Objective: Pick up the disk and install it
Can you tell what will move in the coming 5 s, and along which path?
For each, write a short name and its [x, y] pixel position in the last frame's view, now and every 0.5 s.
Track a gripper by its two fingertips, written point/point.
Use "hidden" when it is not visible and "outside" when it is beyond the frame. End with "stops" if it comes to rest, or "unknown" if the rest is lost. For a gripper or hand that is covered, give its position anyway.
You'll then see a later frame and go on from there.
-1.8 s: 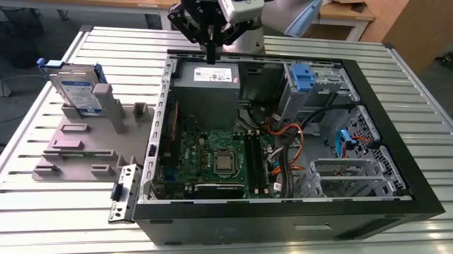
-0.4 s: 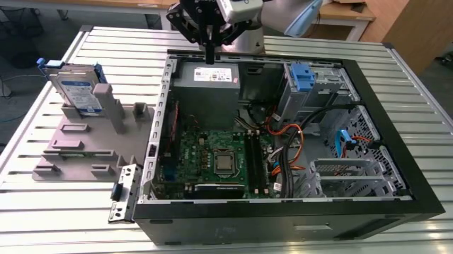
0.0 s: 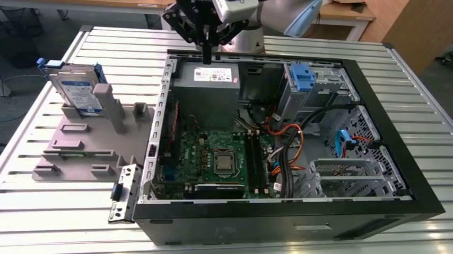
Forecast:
gripper: [205, 62]/[205, 62] [200, 62]/[200, 62] [195, 62]/[194, 62] [189, 61]/[189, 61] [184, 61]/[184, 61] [182, 61]/[181, 61] [180, 61]/[180, 61] [179, 61]/[178, 61] stops

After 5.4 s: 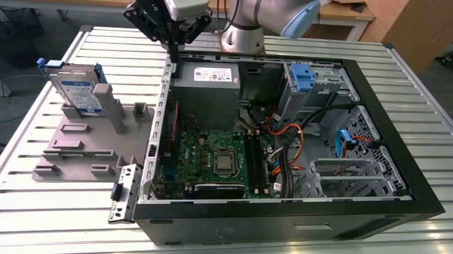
gripper: [174, 61]/[173, 61] [168, 61]/[168, 61] [161, 61]/[161, 61] [154, 61]/[153, 61] [148, 61]/[147, 61] [140, 61]/[139, 60] [132, 60]/[131, 60] [124, 60]/[124, 60] [117, 60]/[116, 60] [108, 60]/[108, 60] [99, 60]/[99, 60]

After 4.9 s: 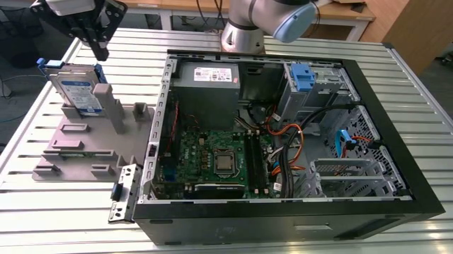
gripper: [101, 60]/[100, 60] [91, 60]/[91, 60] [83, 61]/[83, 61] [77, 62]/[76, 62] [74, 62]/[73, 62] [73, 63]/[73, 63] [73, 63]/[72, 63] [72, 63]/[72, 63] [70, 62]/[70, 62] [67, 61]/[67, 61] [65, 61]/[64, 61]

